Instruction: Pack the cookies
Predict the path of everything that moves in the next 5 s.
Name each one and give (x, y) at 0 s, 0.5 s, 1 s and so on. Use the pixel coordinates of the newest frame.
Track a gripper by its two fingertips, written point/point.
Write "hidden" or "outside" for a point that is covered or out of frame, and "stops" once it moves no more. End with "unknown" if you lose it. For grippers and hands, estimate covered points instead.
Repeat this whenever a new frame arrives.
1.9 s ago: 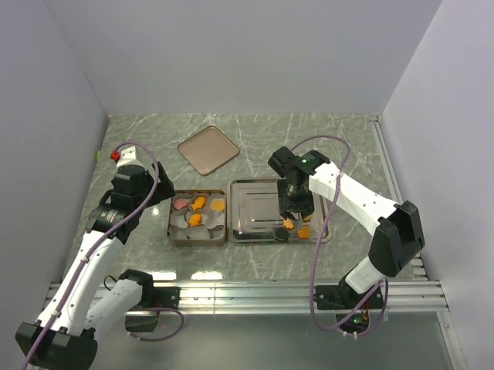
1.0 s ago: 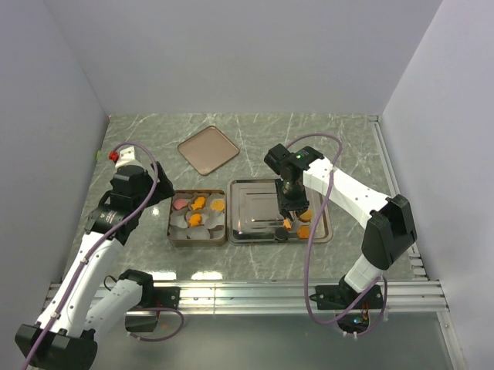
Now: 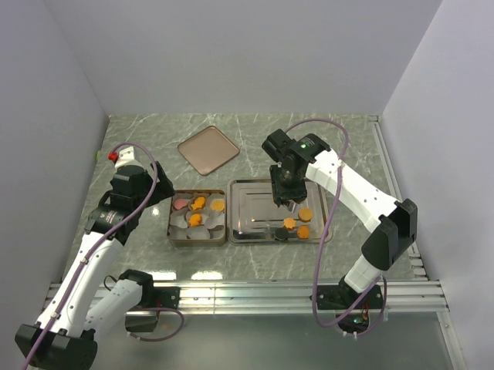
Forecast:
orange fish-shaped cookie: hidden hidden (278, 194) (278, 195) (277, 194) hidden hidden hidden hidden hidden (215, 210)
metal tongs: (286, 197) (283, 196) (279, 193) (279, 194) (269, 193) (238, 197) (226, 216) (223, 220) (222, 220) (222, 220) (245, 210)
robot's right gripper: (280, 205)/(293, 204) (280, 208)/(293, 206) (273, 200)/(286, 197) (273, 203)/(284, 200) (271, 197)/(280, 195) (227, 198)/(238, 195) (226, 227)/(237, 223) (220, 226)/(231, 222) (219, 227)/(231, 222) (220, 225)/(233, 220) (240, 215)/(253, 211)

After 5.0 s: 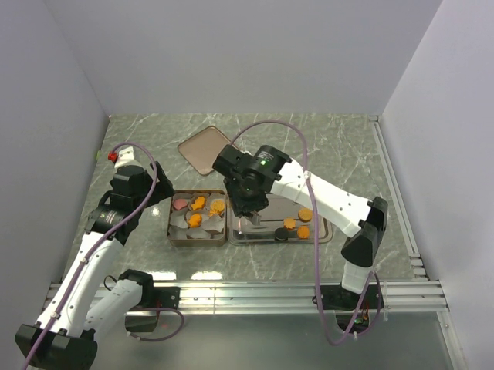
metal tongs: (245, 210) (286, 200) (301, 196) (300, 196) (301, 200) (302, 200) (305, 195) (306, 193) (306, 193) (307, 188) (307, 186)
robot's right gripper: (240, 215)/(253, 211) (284, 206)/(297, 206) (295, 201)/(308, 201) (295, 203)/(308, 202) (297, 209)/(310, 208) (298, 206)/(311, 205) (301, 203)/(315, 202) (303, 201)/(317, 201) (303, 201)/(314, 201) (301, 190)/(311, 189) (301, 195)/(316, 195)

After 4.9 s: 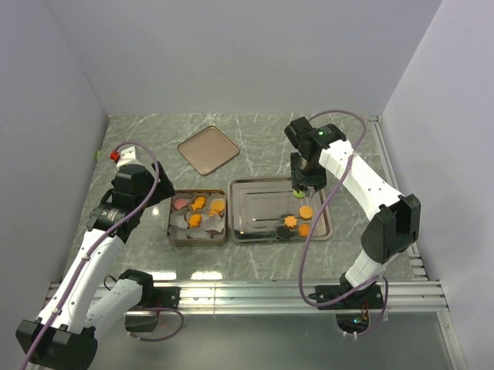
green round cookie: (299, 193) hidden hidden (295, 194) (236, 172) (178, 211) (174, 216) (176, 217) stops
metal tongs: (307, 185) (306, 190) (302, 192) (300, 193) (256, 180) (201, 210) (196, 213) (196, 213) (195, 207) (235, 203) (272, 219)
robot's left gripper: (145, 194)/(171, 183) (145, 194)/(171, 183) (144, 194)/(169, 183) (144, 194)/(169, 183) (136, 196)/(163, 184) (124, 197)/(151, 183) stops
robot's right gripper: (300, 191)/(315, 191) (300, 197)/(315, 196) (298, 198)/(311, 197) (298, 196)/(307, 195) (250, 183)/(259, 182) (197, 216)/(206, 214) (192, 219)/(201, 217) (191, 222)/(203, 218) (191, 212)/(205, 209) (261, 208)/(275, 206) (286, 233)/(301, 230)

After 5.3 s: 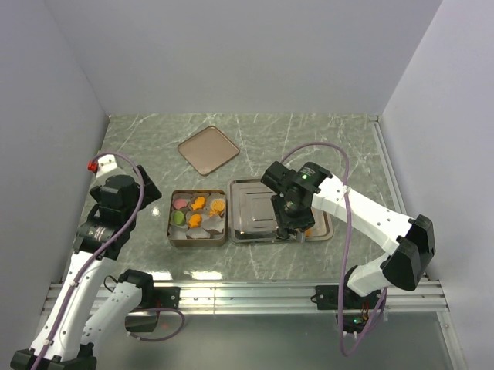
black round cookie: (283, 232) hidden hidden (206, 183) (188, 211) (178, 231) stops
metal tongs: (291, 227) (291, 233) (289, 230) (247, 203) (209, 213) (197, 229) (194, 230) (197, 218) (250, 187) (320, 154) (315, 146)
robot's right gripper: (286, 234)/(301, 230) (287, 239)/(302, 236) (289, 238)/(299, 235) (248, 195)/(258, 193) (203, 223)/(213, 219) (195, 235)/(203, 231) (192, 236)/(203, 231) (190, 233)/(204, 227) (255, 164)/(270, 164) (323, 159)/(335, 164) (310, 143)/(320, 148)

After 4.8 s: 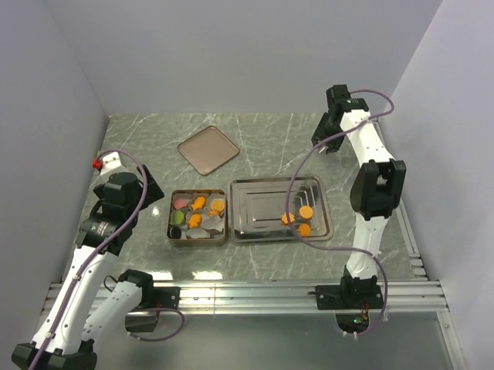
metal tongs: (320, 145) (309, 149) (298, 152) stops
brown square tin lid: (208, 150) (208, 150) (208, 150) (208, 150) (209, 150) (212, 153) (201, 145) (189, 145) (182, 148) (183, 152) (184, 156)
robot's left gripper: (128, 197)/(155, 184) (137, 197)/(164, 186) (163, 159)/(188, 152) (181, 161)/(200, 157) (190, 167)/(194, 166) (189, 167)/(189, 167) (176, 143)/(176, 143) (155, 155)/(155, 155) (149, 157)/(149, 157) stops
robot's right gripper: (315, 147)/(326, 152) (298, 152)/(308, 157) (287, 152)/(299, 160) (293, 138)/(307, 148) (296, 146)/(311, 156) (297, 140)/(313, 150) (248, 125)/(261, 137) (244, 139)/(251, 160) (214, 138)/(224, 163) (207, 153)/(221, 179) (202, 161)/(217, 187)

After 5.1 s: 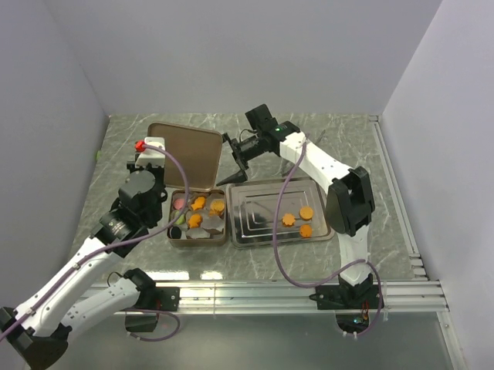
orange fish-shaped cookie: (215, 210) (215, 210) (215, 210) (215, 210) (215, 210) (217, 205) (231, 193) (249, 186) (249, 186) (249, 186) hidden
green round cookie: (178, 218) (178, 218) (178, 218) (178, 218) (178, 218) (181, 215) (196, 205) (216, 196) (216, 196) hidden hidden
black round cookie: (175, 233) (175, 233) (175, 233) (175, 233) (175, 233) (179, 229) (196, 218) (214, 209) (214, 209) (214, 209) hidden
brown square tin lid: (184, 156) (196, 153) (212, 150) (250, 150) (280, 153) (295, 162) (303, 161) (284, 157) (246, 162) (228, 173) (229, 180)
square cookie tin with paper cups: (198, 217) (198, 217) (198, 217) (198, 217) (198, 217) (201, 213) (216, 202) (235, 194) stops
steel tray: (279, 212) (279, 212) (279, 212) (279, 212) (280, 212) (282, 211) (296, 208) (313, 205) stops
orange flower-shaped cookie: (288, 220) (288, 220) (288, 220) (288, 220) (288, 220) (291, 219) (306, 216) (322, 214) stops
orange round biscuit: (306, 212) (306, 212) (306, 212) (306, 212) (306, 212) (308, 211) (322, 209) (338, 207) stops
orange swirl cookie: (306, 230) (306, 230) (306, 230) (306, 230) (306, 230) (309, 229) (323, 226) (339, 224) stops
pink round cookie: (180, 204) (180, 204) (180, 204) (180, 204) (180, 204) (182, 201) (195, 192) (214, 184) (212, 184) hidden hidden
orange fish-shaped cookie: (198, 203) (198, 203) (198, 203) (198, 203) (198, 203) (200, 200) (212, 188) (231, 181) hidden hidden hidden
orange fish-shaped cookie: (194, 220) (194, 220) (194, 220) (194, 220) (194, 220) (197, 216) (213, 205) (231, 197) (231, 197) (231, 197) hidden
orange round biscuit: (218, 205) (218, 205) (218, 205) (218, 205) (218, 205) (219, 200) (231, 187) (249, 180) hidden hidden hidden
robot's left gripper: (147, 159)/(147, 159) (153, 160)/(153, 160) (160, 166)/(171, 168) (163, 179)/(184, 183) (159, 195)/(176, 191) (170, 207)/(177, 205) (185, 198)/(187, 198) (203, 191)/(215, 188) (172, 180)/(194, 169) (186, 197)/(204, 186) (204, 202)/(220, 192)
robot's right gripper: (201, 157)/(215, 185) (199, 152)/(201, 160) (207, 147)/(207, 149) (256, 140)/(257, 142) (280, 155)/(281, 156) (301, 162)/(302, 163) (306, 161)/(307, 162) (289, 154)/(290, 155) (250, 160)/(251, 161) (232, 173)/(233, 173) (235, 181)/(236, 182)

